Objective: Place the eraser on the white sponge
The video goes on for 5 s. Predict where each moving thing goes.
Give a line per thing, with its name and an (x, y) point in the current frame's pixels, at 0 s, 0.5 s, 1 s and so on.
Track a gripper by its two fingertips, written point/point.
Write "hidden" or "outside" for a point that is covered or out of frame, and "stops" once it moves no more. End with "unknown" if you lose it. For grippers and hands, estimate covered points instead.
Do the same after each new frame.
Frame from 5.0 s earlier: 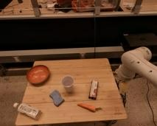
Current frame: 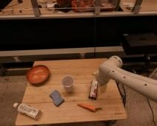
robot's right gripper: (101, 91)/(93, 75) (100, 91)/(91, 77) (99, 92)/(89, 78) (99, 92)/(88, 79) (98, 93)/(88, 79) (98, 93)/(88, 80) (98, 94)/(89, 80) (98, 94)/(89, 81) stops

